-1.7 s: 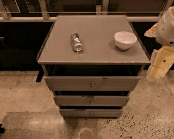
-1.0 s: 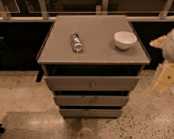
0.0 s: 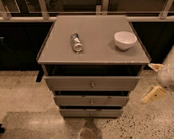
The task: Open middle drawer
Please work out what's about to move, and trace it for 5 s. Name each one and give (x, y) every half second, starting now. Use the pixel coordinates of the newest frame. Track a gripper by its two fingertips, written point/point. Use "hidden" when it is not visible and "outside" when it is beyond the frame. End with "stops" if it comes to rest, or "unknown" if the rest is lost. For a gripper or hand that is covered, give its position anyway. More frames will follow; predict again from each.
robot gripper: (141, 102)/(148, 65) (138, 111)/(155, 76) (134, 114)/(153, 83) (129, 116)/(147, 89) (124, 118)/(142, 94) (123, 118)/(145, 100) (124, 114)/(141, 103) (127, 110)/(135, 105) (130, 108)/(132, 106) (128, 106)/(129, 104) (122, 102)/(123, 101)

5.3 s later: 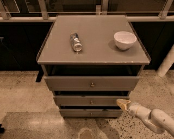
robot gripper: (117, 101)/(118, 99) (116, 100)/(117, 98) (116, 99)/(117, 97) (114, 97)/(115, 95) (112, 95)/(113, 93) (113, 95)/(114, 94) (113, 96)/(114, 94) (112, 94)/(113, 93) (111, 93)/(112, 92) (111, 93)/(112, 91) (110, 94)/(111, 93)

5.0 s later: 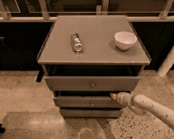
gray wooden drawer with metal knob: (91, 91) (91, 93) (92, 94) (92, 96) (92, 97) (92, 100) (92, 104) (92, 106) stops
robot gripper: (110, 94)/(111, 93) (112, 96)/(113, 94) (114, 97)/(115, 96) (114, 99)/(115, 97) (114, 101)/(115, 99) (114, 103)/(115, 102) (114, 109)/(115, 107) (115, 111)/(115, 109) (115, 112)/(116, 111) (116, 112)/(117, 110) (118, 109)/(119, 108)

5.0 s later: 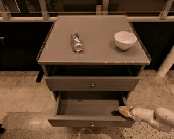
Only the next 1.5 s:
robot gripper: (118, 109)/(119, 108) (116, 110)/(119, 106) (115, 111)/(120, 105) (114, 111)/(120, 104)

